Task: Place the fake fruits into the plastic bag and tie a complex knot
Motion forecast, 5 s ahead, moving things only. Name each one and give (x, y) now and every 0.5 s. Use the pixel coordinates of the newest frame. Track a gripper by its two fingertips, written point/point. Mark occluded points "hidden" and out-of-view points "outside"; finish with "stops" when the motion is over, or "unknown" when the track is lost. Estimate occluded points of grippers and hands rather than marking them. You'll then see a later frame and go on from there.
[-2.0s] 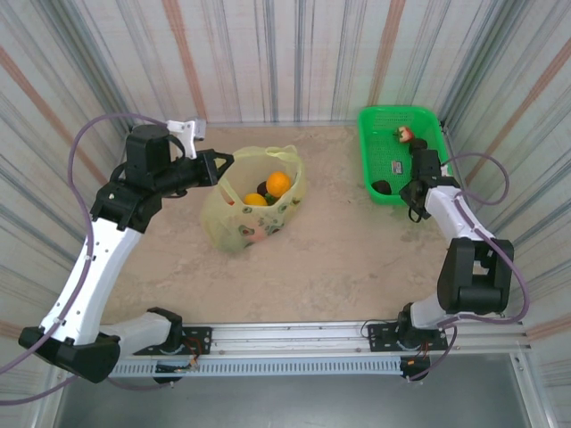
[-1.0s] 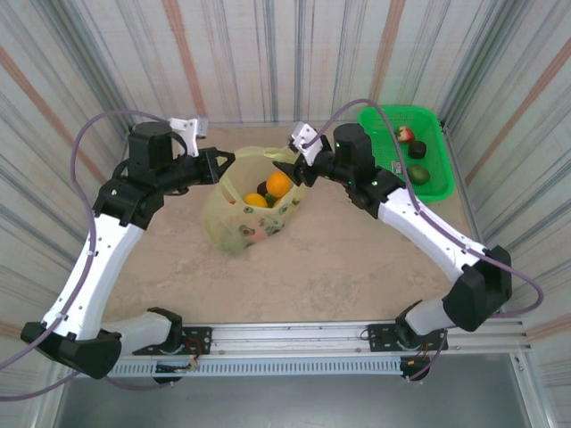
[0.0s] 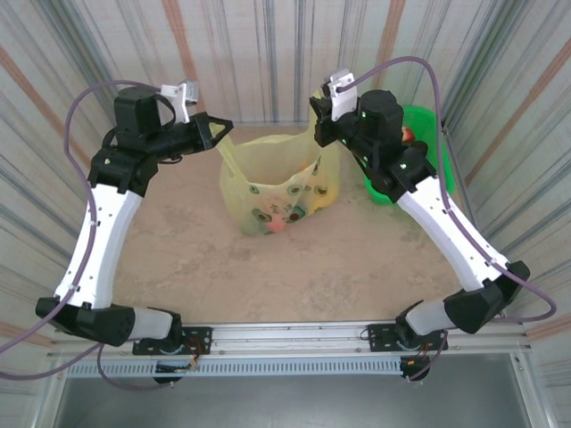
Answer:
yellow avocado-print plastic bag: (280, 181) (286, 187) (291, 193) (295, 196) (296, 197) (298, 199) (304, 199) (305, 199) (303, 199) (307, 202) (310, 208)
robot's left gripper: (230, 126)/(230, 126) (259, 138)/(262, 137) (255, 159)/(266, 159) (256, 146)/(256, 146) (253, 142)/(253, 142) (252, 151)/(259, 154) (238, 176)/(254, 188) (248, 167)/(271, 189) (263, 158)/(277, 177) (272, 170)/(273, 173) (276, 179)/(276, 180)
robot's right gripper: (312, 101)/(312, 101) (336, 127)/(336, 127) (341, 128)/(341, 128) (345, 128)/(345, 128) (349, 127)/(349, 127) (356, 125)/(356, 125) (352, 127)/(352, 127) (350, 128)/(350, 128) (348, 129)/(348, 129) (353, 132)/(355, 131) (351, 129)/(367, 119)

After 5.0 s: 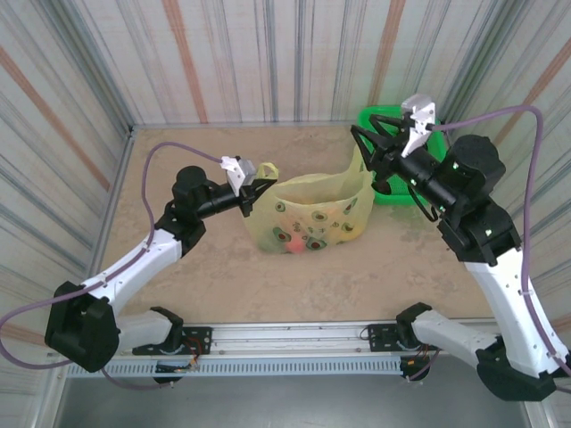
yellow avocado-print plastic bag: (310, 208) (308, 210) (308, 209) (308, 209) (307, 208) (308, 210) (307, 212) (303, 213) (299, 211) (295, 208) (292, 208)
robot's left gripper: (276, 179)/(276, 180) (276, 181)/(277, 181) (279, 182)/(280, 184) (276, 177)/(282, 186) (280, 176)/(285, 184) (285, 182)/(285, 182) (284, 185)/(284, 185) (281, 189)/(281, 189) (266, 179)/(267, 179) stops
robot's right gripper: (352, 129)/(368, 119) (268, 177)/(278, 164) (274, 160)/(274, 160) (268, 155)/(268, 155) (262, 158)/(262, 158) (274, 153)/(274, 153) (312, 164)/(312, 164) (308, 156)/(319, 154) (341, 169)/(357, 154) (351, 176)/(373, 160) (321, 170)/(334, 150)

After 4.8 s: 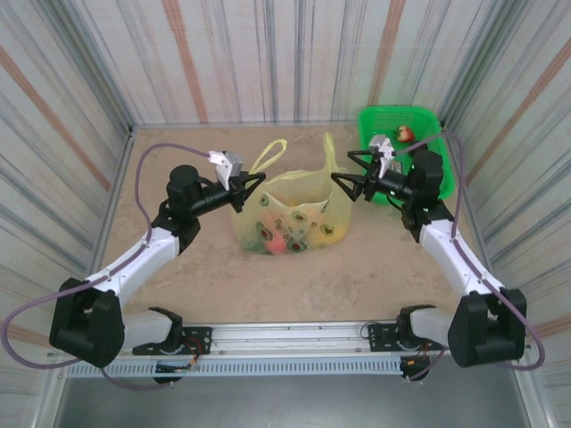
yellow avocado-print plastic bag: (293, 207) (292, 208) (292, 210) (291, 213) (290, 216) stops
robot's left gripper: (264, 176)/(264, 176) (266, 177)/(266, 177) (271, 176)/(271, 176) (284, 190)/(284, 190) (286, 190)/(287, 193) (286, 188)/(289, 197) (290, 194)/(290, 194) (288, 194)/(288, 194) (288, 191)/(288, 192) (289, 191)/(291, 204) (290, 195)/(292, 208)
robot's right gripper: (332, 175)/(348, 155) (321, 162)/(325, 156) (308, 171)/(308, 171) (291, 189)/(291, 189) (286, 189)/(286, 189) (284, 195)/(284, 195) (282, 203)/(282, 203) (290, 206)/(292, 196) (285, 196)/(285, 196) (290, 201)/(290, 201) (287, 202)/(287, 202)

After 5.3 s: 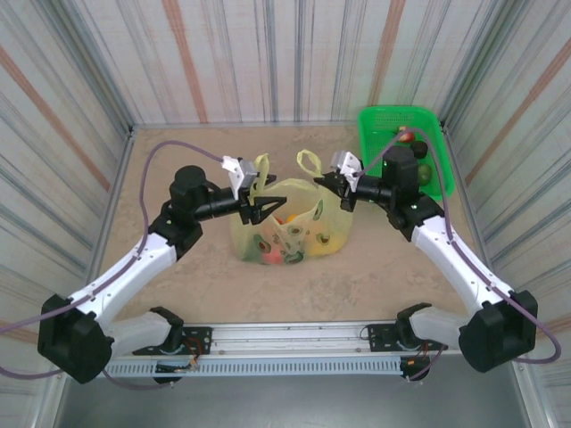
yellow avocado-print plastic bag: (290, 217) (298, 213) (303, 212) (300, 220) (301, 223) stops
robot's left gripper: (276, 180)/(285, 200) (252, 177)/(271, 195) (259, 177)/(270, 187) (276, 188)/(278, 191) (279, 191)/(283, 203) (285, 197)/(285, 197) (284, 193)/(284, 193) (284, 185)/(289, 198) (291, 184)/(295, 197) (296, 197)/(296, 198) (296, 197)/(296, 198)
robot's right gripper: (314, 180)/(314, 180) (328, 172)/(328, 172) (327, 172)/(327, 172) (284, 195)/(284, 195) (282, 200)/(282, 200) (283, 203)/(283, 203) (291, 198)/(291, 198) (295, 198)/(295, 198) (301, 199)/(301, 199) (302, 201)/(302, 200) (318, 191)/(325, 173)

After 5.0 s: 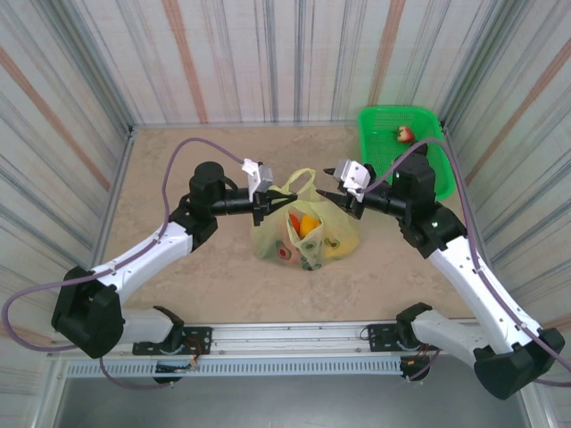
robot's left gripper: (296, 197)/(296, 198) (296, 197)/(296, 197) (293, 190)/(294, 190) (293, 193)/(293, 193) (289, 194)/(289, 194) (288, 189)/(291, 194) (284, 192)/(290, 202) (284, 184)/(292, 200) (292, 191)/(292, 193) (292, 196)/(292, 196) (292, 197)/(292, 197)
robot's right gripper: (318, 191)/(325, 173) (306, 171)/(306, 170) (317, 191)/(317, 191) (298, 218)/(298, 218) (288, 212)/(288, 212) (289, 211)/(289, 211) (293, 207)/(293, 207) (293, 212)/(293, 212) (293, 216)/(293, 216) (296, 222)/(300, 209) (309, 208)/(313, 189)

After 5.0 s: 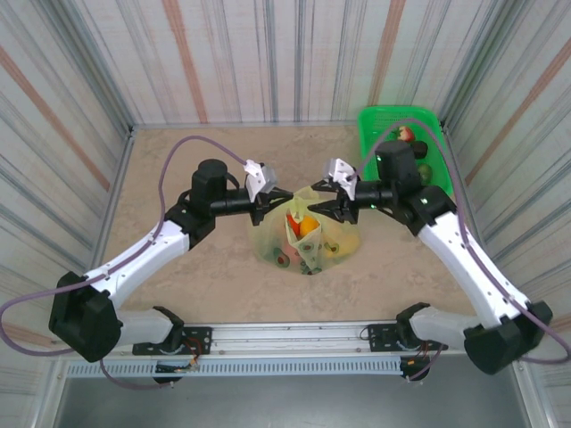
robot's left gripper: (292, 196)/(292, 197) (292, 198)/(293, 198) (293, 199)/(293, 199) (278, 185)/(283, 201) (267, 161)/(275, 176) (302, 199)/(305, 211) (303, 196)/(305, 211) (305, 200)/(306, 205) (305, 201)/(306, 205) (305, 204)/(305, 204) (300, 199)/(301, 199)
robot's right gripper: (310, 208)/(313, 189) (293, 215)/(295, 199) (293, 207)/(293, 206) (303, 201)/(303, 201) (302, 202)/(302, 202) (302, 200)/(302, 200) (301, 199)/(301, 199) (300, 199)/(300, 199) (300, 198)/(300, 198) (299, 198)/(299, 198) (301, 206)/(302, 193)

